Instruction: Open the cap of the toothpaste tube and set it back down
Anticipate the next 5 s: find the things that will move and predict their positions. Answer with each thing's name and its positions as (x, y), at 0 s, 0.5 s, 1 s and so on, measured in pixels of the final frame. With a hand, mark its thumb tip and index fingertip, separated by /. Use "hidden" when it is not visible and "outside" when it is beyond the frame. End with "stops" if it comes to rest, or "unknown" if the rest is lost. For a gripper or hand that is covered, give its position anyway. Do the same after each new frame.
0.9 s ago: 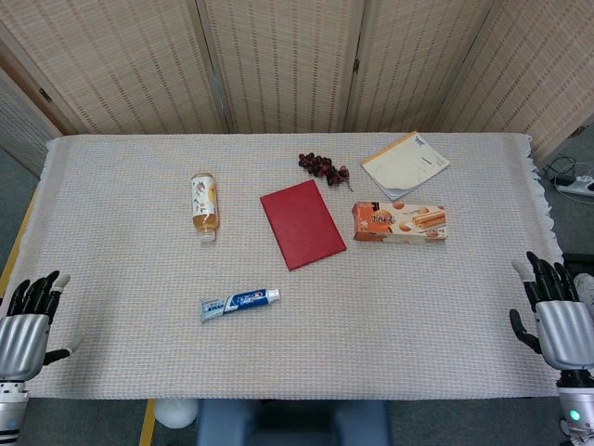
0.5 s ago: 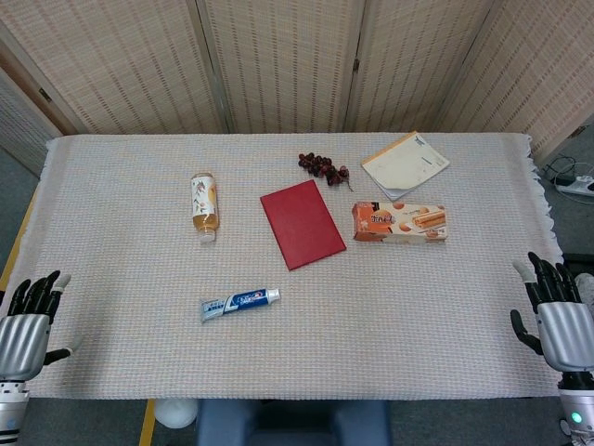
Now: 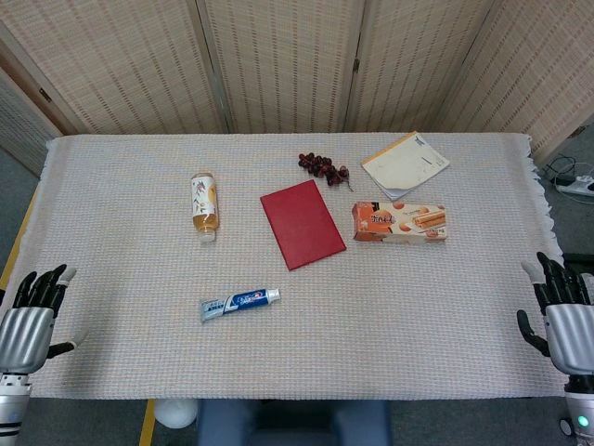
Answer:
blue and white toothpaste tube: (239, 303) (239, 303) (239, 303) (239, 303) (238, 301) (238, 300) (238, 300) (237, 301) (237, 301) (237, 297) (253, 295)
left robot hand: (87, 331)/(75, 269) (137, 321)/(142, 260) (203, 324)/(223, 274) (221, 316)/(242, 272) (219, 308)/(237, 265) (223, 309)/(240, 272) (229, 313)/(245, 285) (229, 311)/(243, 288) (233, 309)/(240, 291) (233, 308)/(238, 287) (251, 304)/(254, 283)
right robot hand: (521, 310)/(523, 262) (524, 304)/(527, 256) (521, 304)/(523, 255) (523, 304)/(527, 255) (524, 304)/(528, 255) (525, 306)/(529, 256) (526, 307)/(530, 259) (528, 308)/(533, 259) (528, 308)/(533, 259) (498, 301)/(496, 252) (393, 300)/(371, 256)

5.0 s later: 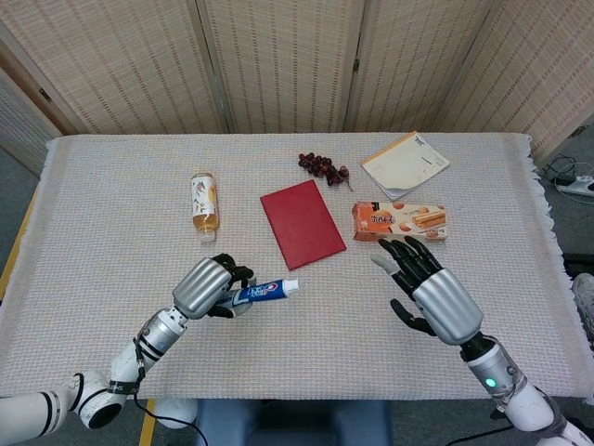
blue and white toothpaste tube: (253, 295) (261, 297) (265, 299) (265, 302) (262, 302) (257, 303) (254, 304) (247, 299) (241, 293) (239, 290) (239, 288)
left robot hand: (251, 304)/(254, 283) (259, 307)/(262, 286) (263, 309)/(266, 287) (263, 312)/(266, 290) (260, 313)/(265, 292) (257, 314)/(262, 294) (257, 314)/(262, 295) (249, 308)/(253, 290) (236, 303)/(245, 284) (231, 299)/(247, 275) (187, 286)/(200, 256)
right robot hand: (393, 300)/(371, 256) (349, 303)/(320, 263) (320, 304)/(288, 265) (315, 303)/(283, 264) (312, 301)/(281, 261) (312, 298)/(281, 259) (308, 300)/(273, 261) (323, 298)/(290, 258) (379, 288)/(352, 245) (421, 280)/(401, 233) (453, 282)/(442, 234)

